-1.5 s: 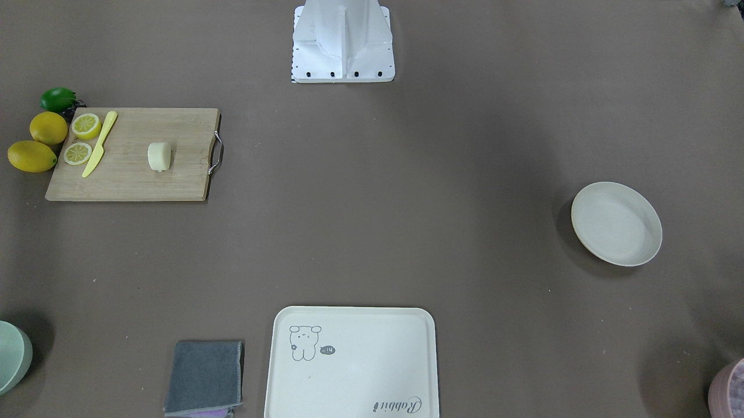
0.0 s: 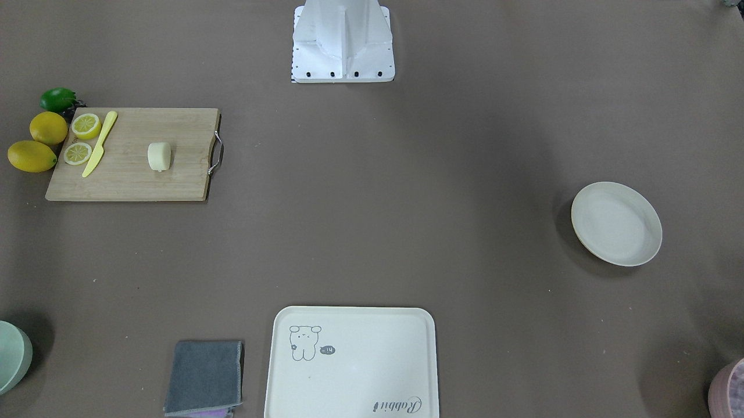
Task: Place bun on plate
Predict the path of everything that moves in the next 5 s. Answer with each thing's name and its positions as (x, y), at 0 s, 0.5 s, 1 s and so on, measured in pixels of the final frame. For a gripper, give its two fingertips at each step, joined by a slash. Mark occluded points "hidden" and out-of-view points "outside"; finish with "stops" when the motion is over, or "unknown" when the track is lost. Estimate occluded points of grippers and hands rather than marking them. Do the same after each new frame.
round white plate: (616, 223) (616, 223) (616, 223) (616, 223) (616, 223) (616, 223) (616, 223) (608, 226) (588, 233) (541, 236) (462, 226)
robot's left gripper: outside outside outside/(713, 222) (718, 220)/(681, 210) (689, 222)/(654, 211) (678, 223)/(644, 212) (666, 222)/(636, 214) (651, 221)/(643, 219) (643, 228)/(642, 227) (594, 245)/(593, 244) (494, 229)/(492, 229)

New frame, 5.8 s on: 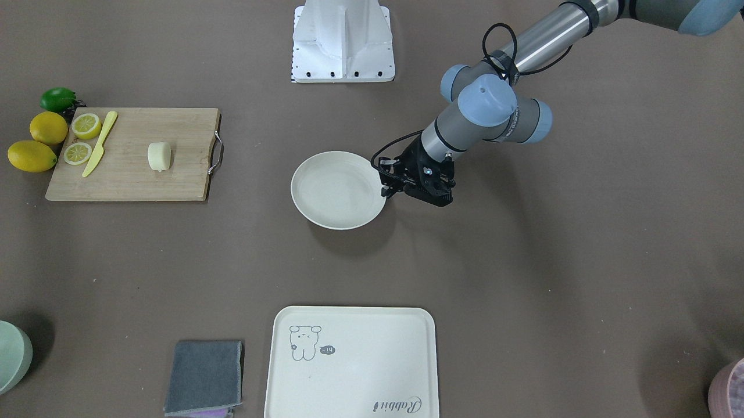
small white bun: (159, 156) (159, 156) (159, 156) (159, 156) (159, 156) (159, 156) (159, 156) (159, 156) (171, 161) (186, 167) (200, 174)
robot's left gripper: (387, 195)/(386, 195) (411, 203)/(389, 194) (527, 245)/(485, 229) (630, 252)/(587, 239) (651, 242)/(610, 231) (673, 236)/(632, 225) (680, 230)/(640, 219) (683, 227)/(643, 217) (686, 231)/(646, 222) stops
robot's right gripper: outside outside outside (82, 202)/(32, 213) (122, 182)/(76, 191) (174, 157)/(132, 165) (178, 145)/(136, 151) (180, 147)/(138, 153) (178, 153)/(150, 159) (173, 162)/(168, 163) (186, 173)/(181, 175)

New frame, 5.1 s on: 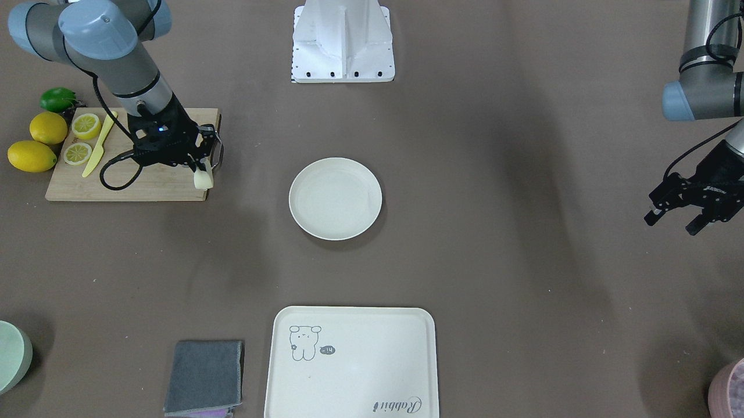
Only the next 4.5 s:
small white bun: (203, 175) (248, 176) (292, 176) (324, 177) (319, 178) (310, 184) stops
robot's left gripper: (688, 232)/(648, 223) (687, 234)/(647, 225) (685, 238)/(645, 228) (688, 236)/(648, 226) (688, 234)/(649, 224) (697, 234)/(657, 224) outside/(736, 231) outside outside outside
robot's right gripper: (197, 175)/(192, 176) (271, 176)/(267, 178) (321, 174)/(317, 176) (337, 177)/(323, 184) (349, 168)/(310, 188) (321, 190)/(276, 210) (200, 236)/(145, 256) (63, 260)/outside outside outside

